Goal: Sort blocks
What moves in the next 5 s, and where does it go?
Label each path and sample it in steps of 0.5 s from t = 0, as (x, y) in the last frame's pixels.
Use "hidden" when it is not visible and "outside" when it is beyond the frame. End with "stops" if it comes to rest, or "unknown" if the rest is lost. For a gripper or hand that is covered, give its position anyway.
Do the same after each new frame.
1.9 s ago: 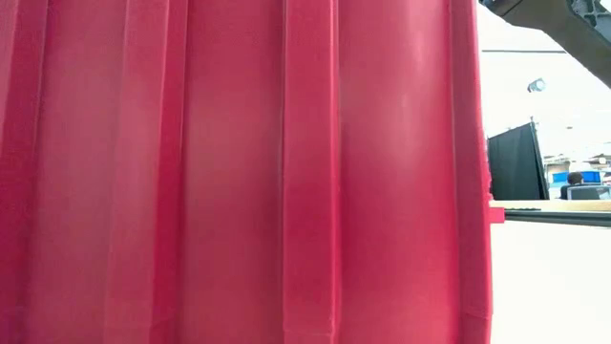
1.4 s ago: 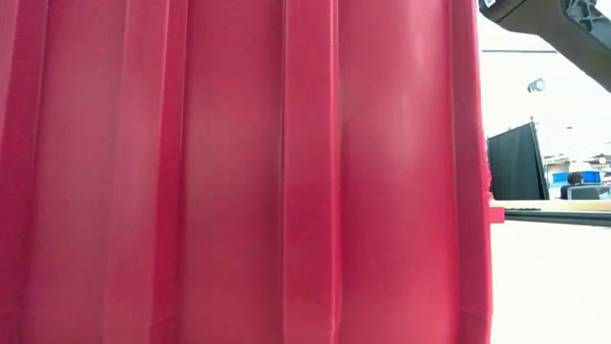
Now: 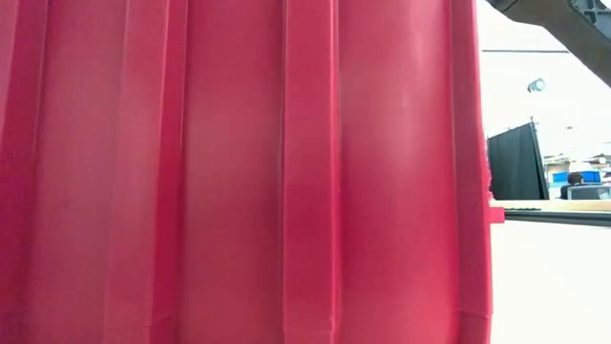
red ribbed plastic bin: (243, 172) (243, 172) (243, 172) (244, 172) (269, 172) (295, 172) (305, 172) stops

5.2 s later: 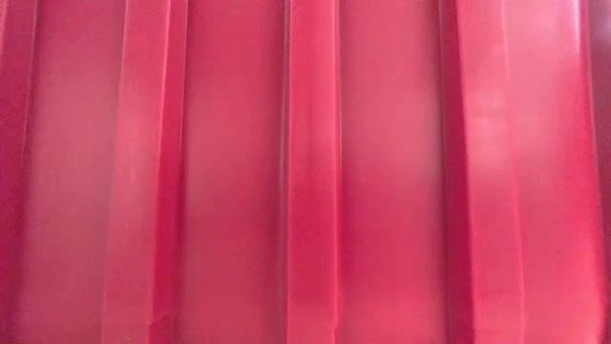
red ribbed plastic bin: (305, 172) (305, 172) (305, 172) (305, 172) (280, 170) (270, 169) stops

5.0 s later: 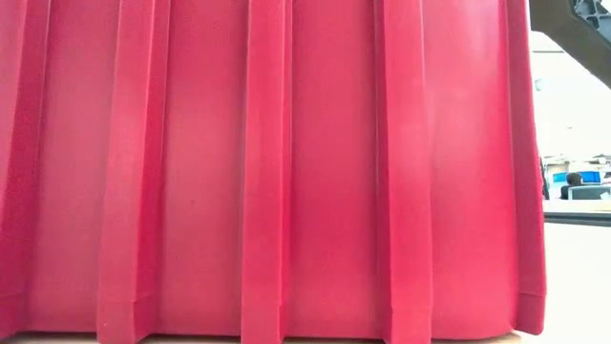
red ribbed plastic bin: (269, 169) (269, 169) (269, 169) (269, 169) (269, 169) (269, 169) (269, 169) (266, 167) (253, 160) (246, 158) (246, 158)

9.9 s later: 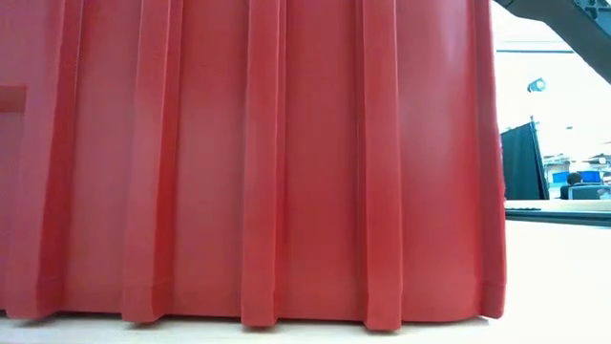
red ribbed plastic bin: (251, 160) (268, 160) (270, 160) (270, 160) (270, 160) (275, 162) (270, 158) (265, 154) stops

